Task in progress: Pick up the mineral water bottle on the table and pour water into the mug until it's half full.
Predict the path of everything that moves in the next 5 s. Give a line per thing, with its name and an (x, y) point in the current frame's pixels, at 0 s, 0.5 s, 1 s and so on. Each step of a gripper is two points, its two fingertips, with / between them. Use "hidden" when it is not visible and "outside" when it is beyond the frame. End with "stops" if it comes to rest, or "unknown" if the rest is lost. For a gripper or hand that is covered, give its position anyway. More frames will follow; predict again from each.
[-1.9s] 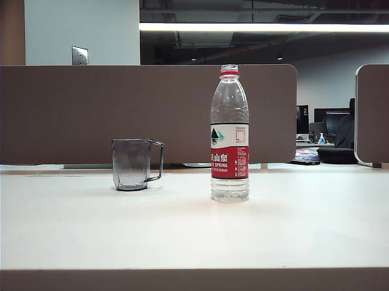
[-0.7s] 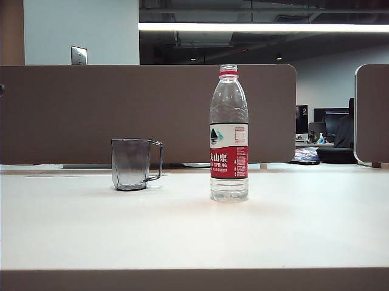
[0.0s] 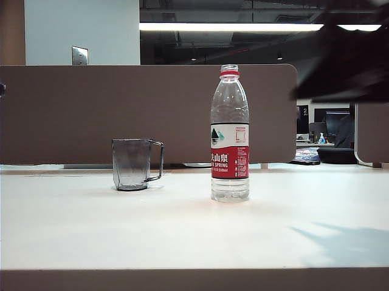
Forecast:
clear water bottle with red label: (230, 135) (230, 135) (227, 135) (226, 135) (226, 135) (226, 135) (229, 135) (227, 134) (215, 113) (202, 108) (193, 113)
robot's right gripper: (292, 95)/(316, 98) (221, 140)/(266, 138) (207, 149)/(249, 147) (205, 151)/(246, 151) (206, 151)/(247, 153) (204, 150)/(244, 152) (210, 150)/(245, 152) (213, 150)/(242, 150) (202, 132)/(228, 127) (196, 128)/(217, 115) (190, 130)/(208, 114)

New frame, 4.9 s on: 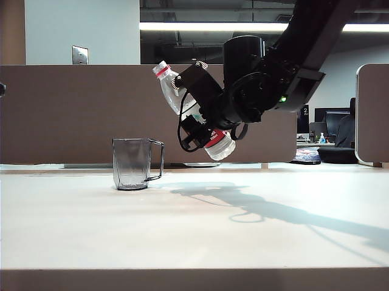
clear water bottle with red label: (194, 112) (191, 117) (187, 123) (184, 129) (186, 131) (187, 133) (187, 131) (186, 125) (185, 121) stops
robot's right gripper: (191, 130)/(210, 115) (186, 136)/(200, 117) (192, 138)/(204, 118) (189, 144)/(198, 122) (193, 146)/(199, 123) (196, 147)/(199, 124) (196, 144)/(198, 120) (197, 135)/(197, 111) (197, 133)/(196, 108) (197, 133)/(197, 108) (201, 133)/(200, 108)

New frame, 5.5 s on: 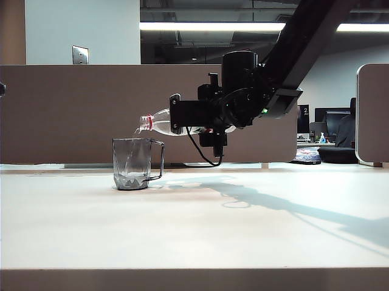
clear water bottle with red label: (189, 122) (189, 122) (189, 121) (189, 120) (189, 120) (189, 120) (188, 119) (188, 119) (193, 121) (197, 113) (208, 100)
robot's right gripper: (201, 133)/(200, 108) (201, 133)/(200, 108) (201, 133)/(200, 108) (201, 131)/(200, 107) (201, 131)/(200, 107) (201, 131)/(199, 106) (201, 131)/(199, 106) (201, 130)/(199, 106) (203, 131)/(205, 107) (196, 133)/(207, 112) (202, 104)/(223, 95)

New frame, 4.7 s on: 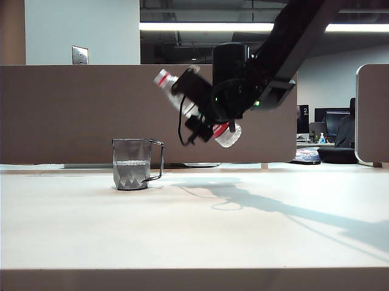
clear water bottle with red label: (199, 110) (214, 96) (239, 121) (236, 128) (235, 132) (236, 134) stops
robot's right gripper: (200, 125)/(215, 107) (204, 111)/(228, 108) (223, 136)/(249, 141) (220, 142)/(246, 145) (216, 148)/(250, 150) (224, 141)/(263, 145) (234, 137)/(275, 145) (284, 119)/(305, 127) (306, 109)/(306, 109) stops

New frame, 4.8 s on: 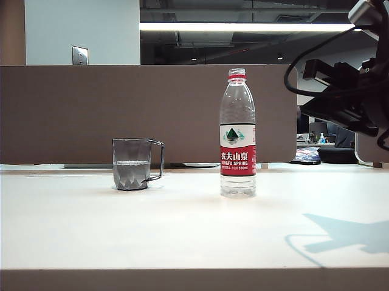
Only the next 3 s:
robot's right gripper: (306, 109)/(306, 109) (316, 95)/(317, 95) outside outside outside outside outside

